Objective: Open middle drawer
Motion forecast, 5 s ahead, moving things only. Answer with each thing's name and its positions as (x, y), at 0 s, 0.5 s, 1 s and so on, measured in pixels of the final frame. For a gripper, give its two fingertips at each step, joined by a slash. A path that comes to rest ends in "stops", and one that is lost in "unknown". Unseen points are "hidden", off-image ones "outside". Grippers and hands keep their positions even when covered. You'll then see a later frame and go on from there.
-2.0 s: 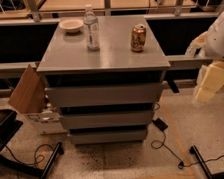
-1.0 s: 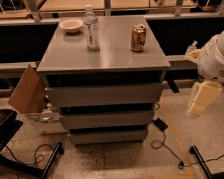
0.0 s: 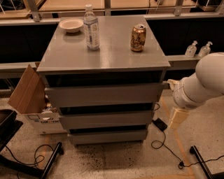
grey drawer: (106, 119) (106, 119) (106, 119) (106, 119) (106, 119) (106, 119) (106, 119) (106, 119) (106, 119) (107, 121) (107, 123)
robot gripper: (172, 128)/(168, 81) (167, 132)/(163, 85) (151, 141)/(145, 97) (141, 146)/(135, 105) (134, 147)/(129, 109) (131, 147)/(127, 111) (127, 147)/(123, 113) (125, 142)/(122, 110) (124, 137)/(121, 107) (123, 134)/(121, 109) (123, 131)/(121, 111)

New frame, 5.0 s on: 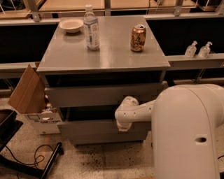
grey drawer: (107, 123) (107, 125) (107, 126) stops
robot gripper: (123, 131)/(121, 111) (123, 132)/(121, 111) (123, 134)/(121, 111) (125, 134)/(124, 112) (127, 136)/(125, 113) (127, 135)/(125, 113) (127, 135)/(125, 113) (127, 139)/(124, 112) (124, 133)/(121, 109) (121, 127)/(119, 106) (121, 125)/(120, 105)

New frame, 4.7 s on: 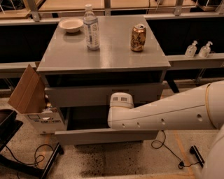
grey drawer: (107, 127) (107, 127) (107, 127) (107, 128) (107, 131) (108, 134) (108, 136) (108, 138) stops
robot gripper: (121, 127)/(119, 106) (121, 124)/(120, 105) (123, 125)/(121, 106) (126, 127)/(123, 108) (129, 130)/(126, 110) (132, 134)/(129, 113) (142, 149)/(139, 121) (151, 167)/(149, 136) (148, 164)/(145, 133) (141, 157)/(138, 127) (129, 143)/(127, 116)

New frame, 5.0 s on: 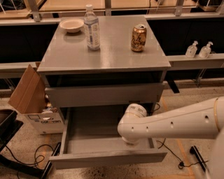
grey drawer: (108, 138) (108, 138) (108, 140) (108, 142) (109, 145) (109, 148) stops
robot gripper: (129, 143)/(127, 116) (126, 141)/(124, 116) (130, 145)/(129, 121) (140, 153)/(138, 128) (142, 156)/(141, 130) (142, 156)/(140, 130) (140, 163)/(139, 132) (138, 170)/(138, 134) (138, 170)/(138, 133) (140, 165)/(139, 127) (147, 157)/(145, 116)

